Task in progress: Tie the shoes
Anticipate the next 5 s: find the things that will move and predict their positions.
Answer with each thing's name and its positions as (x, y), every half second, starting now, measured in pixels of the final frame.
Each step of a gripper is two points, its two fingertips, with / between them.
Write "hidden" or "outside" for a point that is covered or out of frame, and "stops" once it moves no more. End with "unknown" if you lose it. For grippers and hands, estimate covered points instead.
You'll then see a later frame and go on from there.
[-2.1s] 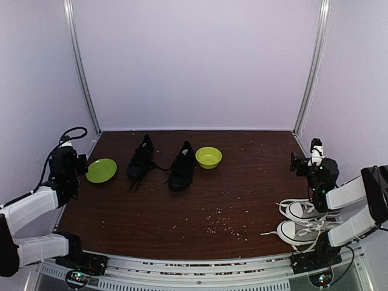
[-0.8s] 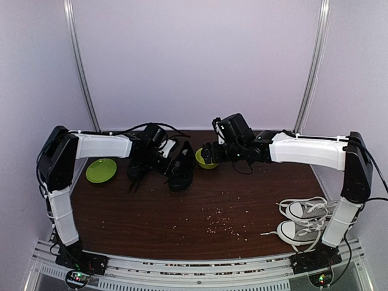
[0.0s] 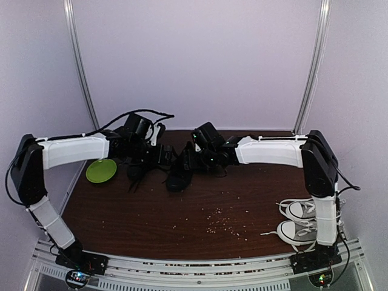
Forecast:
black lace-up shoe: (181, 167) (180, 167) (179, 168) (176, 171) (175, 174) (173, 177) (178, 180) (202, 193) (222, 203) (215, 197) (221, 190)
black lace-up shoe: (141, 160) (141, 160) (141, 160) (141, 160) (141, 160) (141, 160) (141, 160) (145, 163) (160, 173) (161, 172) (139, 164)
left gripper: (173, 162)/(177, 153) (154, 158)/(156, 151) (143, 156)/(145, 150) (139, 156)/(140, 149) (139, 156)/(140, 150) (139, 156)/(140, 150) (139, 156)/(140, 150) (139, 156)/(141, 150) (145, 159)/(147, 153) (164, 165)/(168, 162) (143, 153)/(147, 151)
right gripper: (184, 166)/(183, 155) (169, 177)/(170, 166) (172, 188)/(176, 177) (174, 191)/(177, 181) (169, 185)/(167, 172) (165, 179)/(159, 166) (177, 185)/(176, 180) (201, 195)/(203, 192) (223, 205)/(224, 202) (218, 200)/(219, 197) (225, 194)/(226, 191)

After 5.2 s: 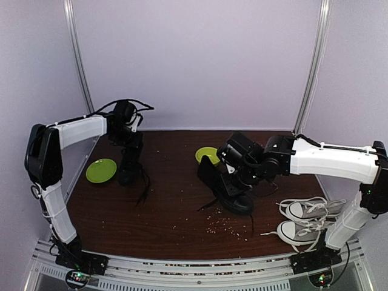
black lace-up shoe: (224, 187) (206, 188) (185, 188) (179, 192) stops
black lace-up shoe: (130, 160) (129, 160) (135, 169) stops
left gripper: (134, 147)/(138, 145) (132, 141)/(138, 137) (133, 148)/(142, 140) (122, 162)/(138, 147) (122, 169)/(139, 155) (124, 174)/(141, 160) (144, 198)/(154, 180) (163, 222)/(171, 210) (161, 227)/(170, 225) (157, 228)/(162, 229) (139, 218)/(142, 218)
right gripper: (228, 192)/(229, 189) (207, 192)/(208, 189) (189, 190)/(187, 185) (200, 201)/(191, 192) (211, 224)/(202, 217) (213, 234)/(202, 228) (197, 232)/(192, 229) (197, 215)/(196, 213) (206, 204)/(204, 202) (206, 205)/(204, 203) (184, 190)/(179, 183)

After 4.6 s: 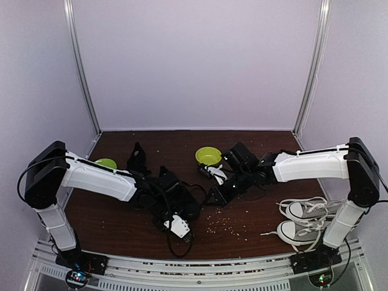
black lace-up shoe: (179, 193) (179, 193) (178, 195) (178, 195) (178, 195) (178, 195) (178, 194) (176, 194) (175, 196) (176, 201) (184, 211)
left gripper: (158, 227)/(161, 229) (132, 214)/(135, 214) (134, 185)/(136, 184) (134, 170)/(135, 168) (136, 175)/(137, 173) (144, 179)/(146, 177) (151, 180)/(153, 179) (156, 180)/(158, 179) (162, 183)/(163, 182) (165, 201)/(168, 199) (172, 206)/(174, 204)
right gripper: (206, 205)/(204, 203) (176, 185)/(169, 175) (172, 185)/(166, 175) (182, 189)/(175, 181) (211, 199)/(199, 200) (213, 203)/(202, 207) (217, 207)/(205, 212) (221, 210)/(208, 211) (195, 192)/(189, 185) (194, 203)/(190, 197) (200, 207)/(196, 201)

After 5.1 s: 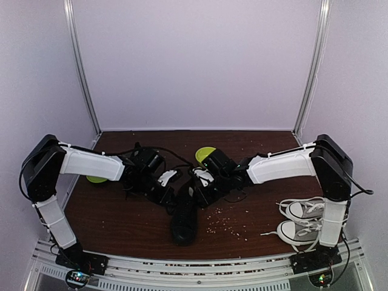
left gripper: (173, 207)/(175, 205) (169, 210)/(171, 209) (158, 182)/(159, 181) (162, 193)/(163, 191) (163, 192)/(165, 190) (163, 187)/(164, 185) (154, 200)/(161, 197) (154, 215)/(166, 212) (152, 212)/(161, 209) (147, 206)/(150, 205) (148, 206)/(151, 205)
right gripper: (201, 207)/(197, 202) (205, 207)/(201, 201) (200, 189)/(198, 187) (180, 183)/(179, 181) (173, 184)/(171, 182) (172, 187)/(171, 185) (177, 187)/(175, 184) (181, 187)/(179, 184) (182, 191)/(180, 188) (184, 199)/(182, 195) (192, 205)/(191, 201)

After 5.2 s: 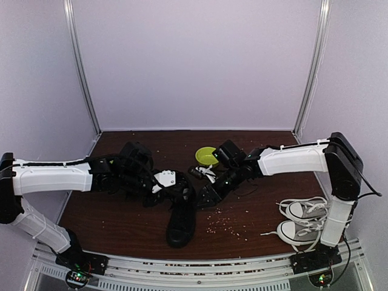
right gripper: (196, 208)/(195, 204) (193, 211)/(192, 206) (186, 212)/(187, 205) (189, 216)/(191, 207) (185, 213)/(187, 205) (181, 210)/(183, 203) (183, 207)/(185, 201) (179, 204)/(181, 199) (176, 202)/(177, 199) (179, 203)/(180, 201) (187, 210)/(186, 208)

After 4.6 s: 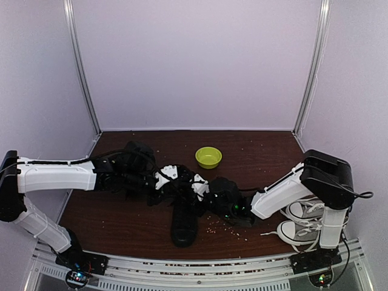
left gripper: (151, 204)/(154, 203) (151, 205)/(154, 204) (151, 207)/(159, 207) (150, 211)/(164, 211) (154, 212)/(166, 213) (134, 204)/(138, 204) (119, 204)/(121, 202) (115, 208)/(117, 206) (113, 206)/(115, 204) (125, 194)/(127, 192) (139, 181)/(141, 179)
right gripper: (181, 204)/(181, 201) (189, 213)/(188, 210) (196, 215)/(195, 213) (203, 216)/(202, 214) (206, 216)/(205, 214) (219, 214)/(218, 212) (235, 211)/(234, 210) (245, 210)/(243, 208) (248, 208)/(247, 206) (245, 202)/(238, 197) (242, 196)/(227, 188)

